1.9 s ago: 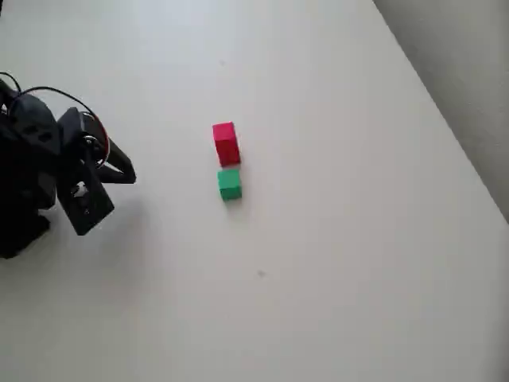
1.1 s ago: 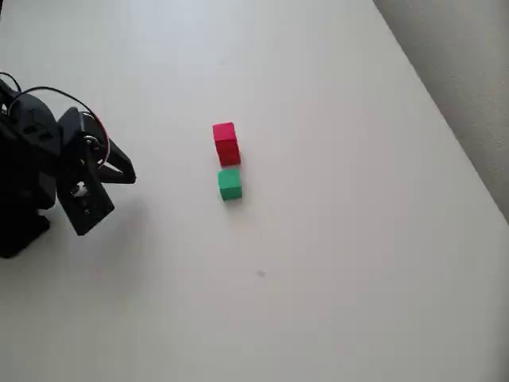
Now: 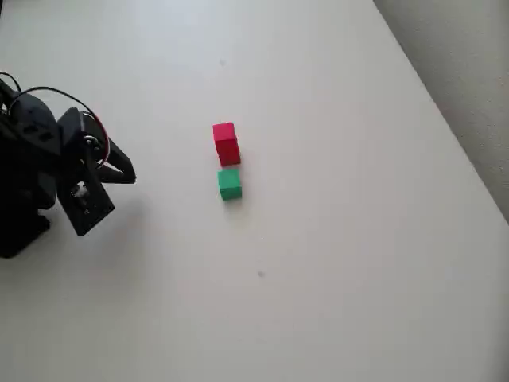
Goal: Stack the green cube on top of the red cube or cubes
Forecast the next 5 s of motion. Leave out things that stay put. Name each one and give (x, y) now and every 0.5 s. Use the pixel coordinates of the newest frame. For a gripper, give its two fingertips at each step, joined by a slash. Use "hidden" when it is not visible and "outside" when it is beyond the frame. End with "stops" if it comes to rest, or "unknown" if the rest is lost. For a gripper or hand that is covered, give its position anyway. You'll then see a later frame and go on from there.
green cube: (230, 185) (230, 185) (230, 185) (230, 185) (228, 185) (223, 171) (208, 107) (208, 96) (217, 114) (219, 118) (222, 123)
black robot gripper: (133, 182)/(135, 178) (143, 176)/(155, 164) (153, 170)/(176, 149) (186, 175)/(218, 162) (211, 184)/(243, 178) (211, 175)/(237, 170) (196, 111)/(223, 104) (196, 101)/(223, 93) (204, 119)/(231, 111) (206, 121)/(239, 112) (208, 124)/(247, 113)

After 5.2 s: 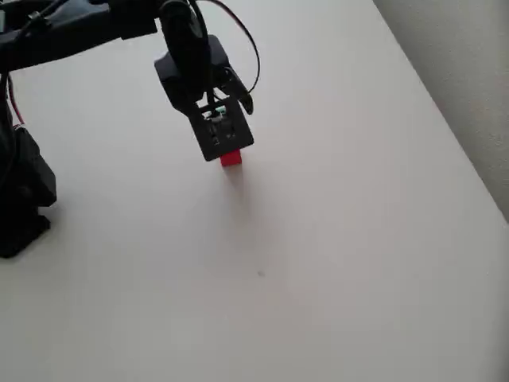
black robot gripper: (208, 125)/(251, 113) (146, 76)/(176, 52) (103, 57)/(118, 30) (127, 139)/(130, 134) (136, 172)/(139, 168) (137, 177)/(139, 173) (136, 183)/(138, 179) stops

